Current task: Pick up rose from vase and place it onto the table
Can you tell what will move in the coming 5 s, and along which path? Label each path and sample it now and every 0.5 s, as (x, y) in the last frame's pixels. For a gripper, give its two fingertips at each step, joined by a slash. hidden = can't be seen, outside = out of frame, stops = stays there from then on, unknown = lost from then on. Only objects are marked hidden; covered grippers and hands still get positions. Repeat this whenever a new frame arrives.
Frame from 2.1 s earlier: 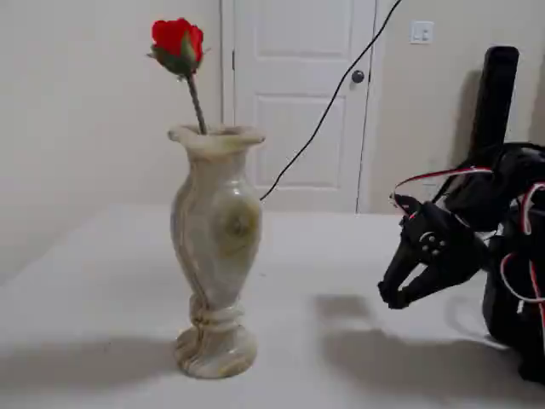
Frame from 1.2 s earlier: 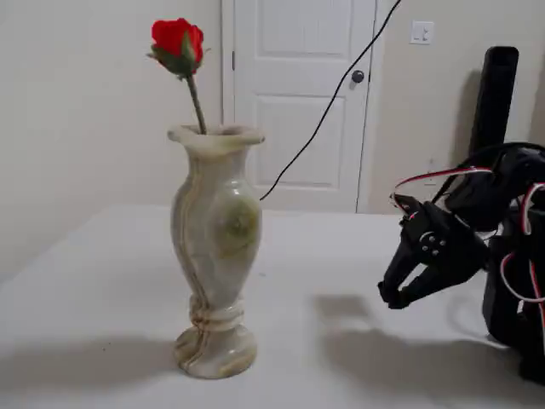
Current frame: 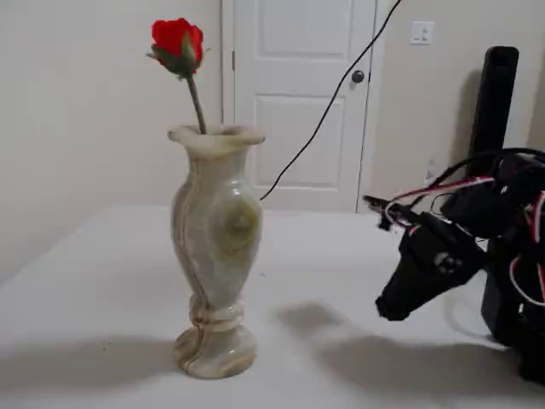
red rose with long stem: (201, 133) (201, 133) (201, 133) (201, 133) (207, 118) (246, 110) (307, 108) (368, 106) (364, 169) (336, 236) (293, 259)
gripper: (388, 318)/(385, 317) (336, 197)/(336, 196) (246, 103)/(239, 99) (196, 98)/(184, 95) (180, 80)/(177, 79) outside outside (328, 47)/(328, 47) (330, 173)/(330, 173) (303, 212)/(302, 213) (255, 212)/(240, 226)

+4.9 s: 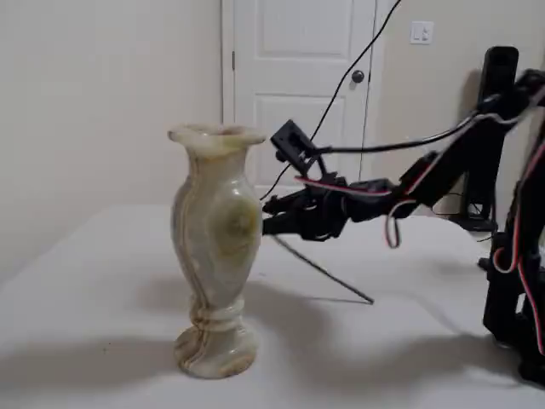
red rose with long stem: (295, 251) (285, 287) stops
gripper: (261, 209)/(251, 218) (249, 213)/(228, 231) (288, 162)/(287, 161) (380, 231)/(380, 231) (391, 317)/(391, 317) stops

